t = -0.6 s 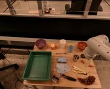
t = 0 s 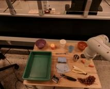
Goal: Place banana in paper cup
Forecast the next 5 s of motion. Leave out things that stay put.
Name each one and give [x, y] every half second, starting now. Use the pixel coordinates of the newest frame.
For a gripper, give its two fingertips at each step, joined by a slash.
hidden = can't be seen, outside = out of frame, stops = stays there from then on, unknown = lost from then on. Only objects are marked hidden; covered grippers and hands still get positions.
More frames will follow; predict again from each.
robot's right gripper: [86, 65]/[83, 52] [86, 65]/[83, 52] [86, 65]/[83, 53] [87, 68]/[84, 55] [86, 72]/[83, 58] [85, 74]/[82, 61] [83, 76]/[80, 63] [82, 78]/[79, 65] [81, 79]/[78, 67] [81, 80]/[79, 68] [82, 81]/[80, 69]

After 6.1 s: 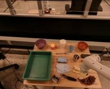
partly peeled banana: [80, 71] [80, 71] [80, 72] [79, 68] [78, 65] [77, 61] [76, 58] [75, 55] [75, 53] [74, 52] [73, 50]
robot's right gripper: [81, 77]/[79, 65] [81, 76]/[79, 64] [80, 73]/[79, 67] [80, 69]/[80, 68] [82, 65]/[82, 64] [79, 61]/[79, 61] [75, 56]/[75, 54] [74, 52]/[74, 52] [73, 50]/[73, 50] [71, 48]/[71, 47] [71, 46]/[71, 45]

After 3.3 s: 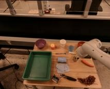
partly peeled banana: [76, 55] [75, 54] [74, 52] [74, 51] [73, 49] [72, 48] [71, 46] [71, 45] [70, 43] [70, 43] [69, 41]
robot's right gripper: [75, 54]/[75, 53] [72, 51]/[72, 50] [72, 49]/[72, 48] [72, 47]/[72, 46] [71, 45]/[71, 45] [70, 44]/[70, 43] [70, 43]/[70, 43] [69, 43]/[69, 42] [69, 43]/[69, 42] [69, 44]/[68, 42] [69, 42]/[68, 38]

